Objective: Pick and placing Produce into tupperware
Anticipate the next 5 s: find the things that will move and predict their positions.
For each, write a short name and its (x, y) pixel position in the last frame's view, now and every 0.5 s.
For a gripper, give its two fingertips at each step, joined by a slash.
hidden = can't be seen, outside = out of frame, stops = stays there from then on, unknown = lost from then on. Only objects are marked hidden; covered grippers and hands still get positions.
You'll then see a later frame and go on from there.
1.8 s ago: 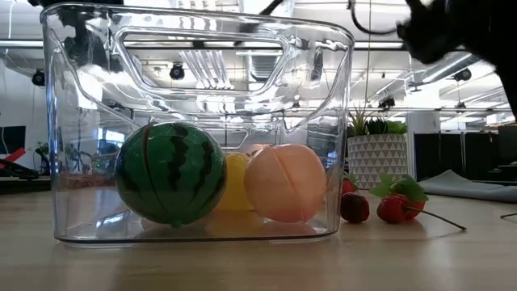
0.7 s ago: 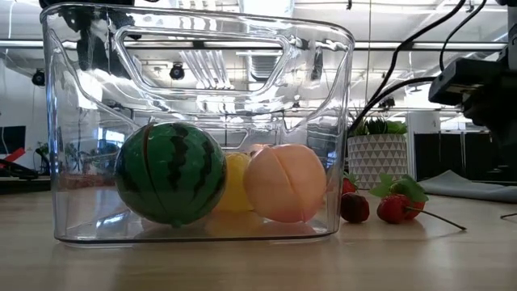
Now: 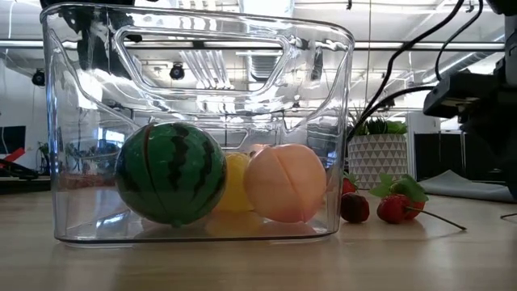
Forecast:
robot's left gripper: (137, 76)/(140, 43) (135, 76)/(137, 44) (135, 76)/(137, 44) (139, 71)/(141, 38) (148, 55)/(149, 15) (154, 53)/(152, 10) (151, 85)/(163, 62) (145, 141)/(157, 140) (157, 160)/(169, 162) (161, 174)/(172, 177) (162, 177)/(171, 179)
robot's right gripper: outside outside (477, 171)/(505, 180) (290, 62)/(303, 75) (224, 72)/(246, 95) (270, 42)/(298, 56) (314, 63)/(339, 65) (356, 74)/(379, 73) (386, 76)/(412, 77) (395, 87)/(420, 88) (392, 87)/(416, 88)

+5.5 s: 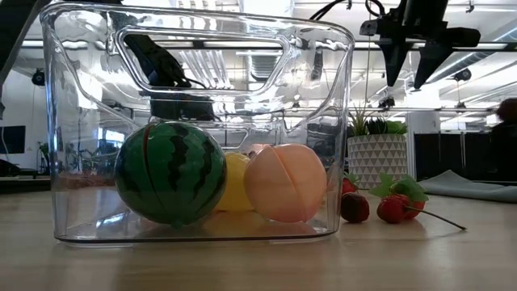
toy strawberry: hidden hidden (189, 82) (181, 74) hidden hidden hidden hidden hidden hidden hidden
robot's left gripper: (162, 184)/(169, 185) (161, 183)/(166, 184) (191, 110)/(194, 103) (191, 70)/(191, 54) (187, 114)/(189, 101) (192, 70)/(207, 42) (157, 64)/(174, 45) (137, 71)/(153, 57) stops
robot's right gripper: (390, 87)/(415, 88) (390, 87)/(414, 88) (375, 81)/(401, 88) (379, 66)/(409, 77) (413, 47)/(432, 69) (389, 123)/(403, 128) (316, 148)/(337, 159) (304, 175)/(332, 185) (309, 182)/(341, 192) (296, 178)/(327, 190) (300, 191)/(329, 201)

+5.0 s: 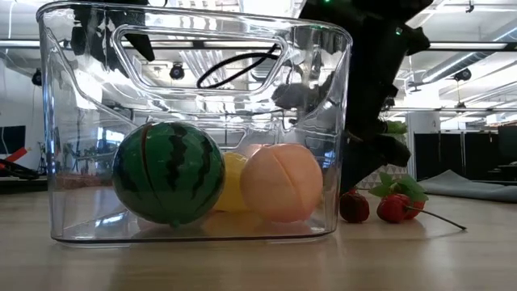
clear plastic bin: (194, 125) (144, 124) stops
toy watermelon: (168, 173) (103, 171) (118, 173) stops
toy peach: (282, 183) (204, 183) (228, 185) stops
yellow toy pepper: (231, 183) hidden (191, 183) stops
robot's left gripper: (136, 74)/(151, 61) (136, 75)/(151, 62) (136, 76)/(152, 63) (136, 76)/(152, 63) (137, 76)/(153, 63) (139, 76)/(155, 63) (147, 83)/(163, 71) (130, 75)/(148, 61) (132, 90)/(151, 85) (162, 141)/(180, 135) (167, 171)/(184, 168)
robot's right gripper: (300, 191)/(329, 201) (289, 196)/(316, 204) (297, 200)/(317, 203) (308, 203)/(319, 204) (325, 208)/(334, 209) (317, 184)/(321, 185) (258, 53)/(261, 59) (211, 31)/(221, 60) (276, 39)/(293, 55) (286, 53)/(303, 66) (288, 70)/(306, 80)

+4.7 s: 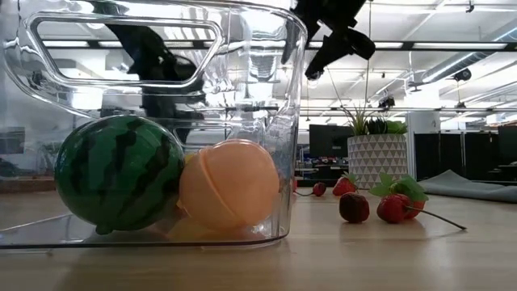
robot's left gripper: (161, 161)/(178, 158) (169, 175)/(187, 172) (167, 182)/(183, 181) (170, 183)/(180, 183) (179, 161)/(185, 160) (180, 52)/(183, 43) (158, 108)/(173, 90) (169, 44)/(184, 8) (164, 26)/outside (161, 36)/(172, 3) (161, 36)/(172, 4)
robot's right gripper: (288, 65)/(306, 75) (288, 70)/(306, 80) (288, 70)/(307, 80) (290, 71)/(308, 81) (290, 72)/(309, 82) (291, 69)/(309, 80) (295, 61)/(312, 75) (346, 126)/(362, 130) (340, 171)/(351, 171) (347, 189)/(352, 185) (346, 190)/(349, 187)

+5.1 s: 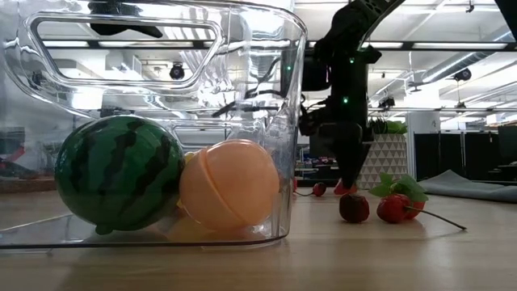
toy strawberry: (346, 186) (308, 71) hidden hidden hidden hidden hidden hidden hidden hidden hidden
robot's left gripper: (161, 36)/(172, 4) (161, 38)/(173, 6) (159, 45)/(173, 15) (157, 47)/(173, 18) (155, 60)/(169, 31) (152, 107)/(171, 100) (166, 155)/(184, 149) (185, 171)/(202, 166) (184, 175)/(199, 173) (186, 179)/(201, 177) (189, 179)/(199, 177)
robot's right gripper: (348, 188)/(351, 186) (305, 66)/(309, 80) (244, 33)/(249, 53) (277, 33)/(284, 64) (330, 38)/(342, 52) (327, 47)/(345, 57) (335, 48)/(356, 55) (334, 50)/(356, 57) stops

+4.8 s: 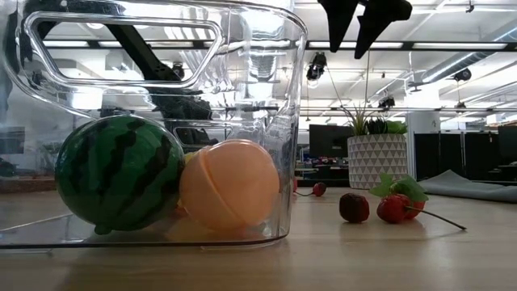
red toy fruit: hidden hidden (200, 134) (204, 55) (179, 56) hidden hidden hidden hidden hidden hidden
robot's left gripper: (187, 179)/(201, 177) (187, 180)/(196, 179) (198, 140)/(205, 137) (207, 62)/(213, 52) (179, 67)/(187, 51) (131, 81)/(139, 54) (136, 58)/(139, 26) (135, 62)/(137, 34) (143, 60)/(148, 33) stops
robot's right gripper: (334, 53)/(356, 59) (335, 54)/(357, 59) (336, 54)/(356, 59) (336, 55)/(351, 59) (343, 40)/(358, 47) (383, 43)/(388, 53) (422, 90)/(406, 108) (434, 135)/(402, 141) (434, 156)/(387, 153) (435, 187)/(386, 176) (439, 200)/(389, 185)

